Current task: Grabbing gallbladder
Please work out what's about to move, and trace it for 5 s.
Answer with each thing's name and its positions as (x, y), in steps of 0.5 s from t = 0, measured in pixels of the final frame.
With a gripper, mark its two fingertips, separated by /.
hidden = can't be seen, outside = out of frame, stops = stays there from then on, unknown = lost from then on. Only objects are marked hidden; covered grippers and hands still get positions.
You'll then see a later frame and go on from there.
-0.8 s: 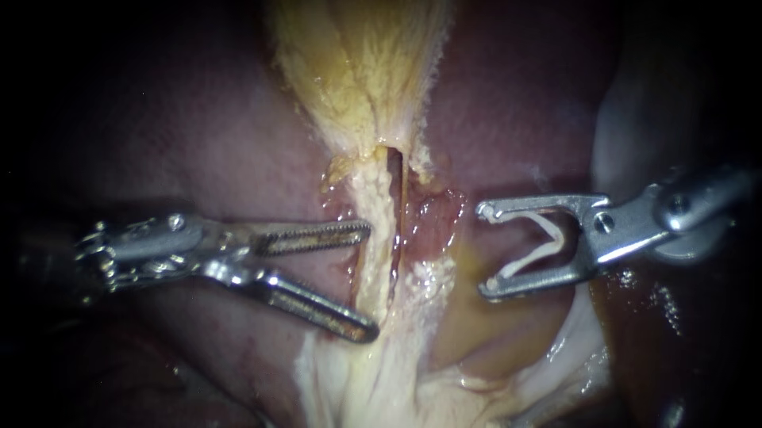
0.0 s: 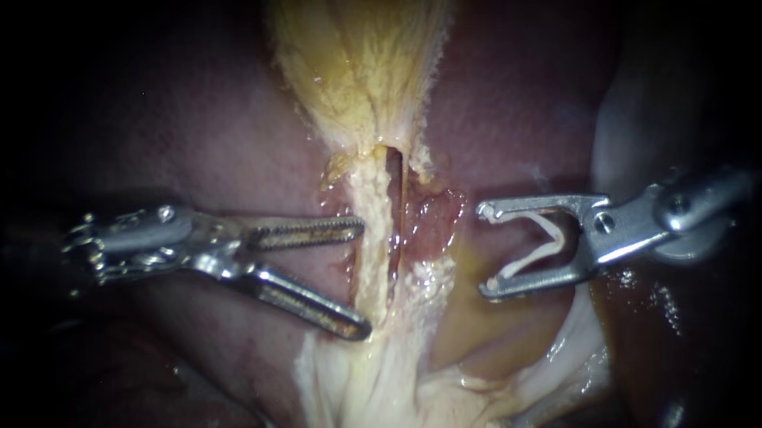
left gripper: (362, 228)/(368, 331) (345, 196)/(351, 299) (328, 150)/(336, 258) (320, 120)/(330, 228) (320, 112)/(332, 216) (324, 112)/(337, 212) (334, 129)/(347, 221) (341, 138)/(356, 217) (348, 149)/(357, 197) (346, 159)/(347, 176) (323, 151)/(323, 167)

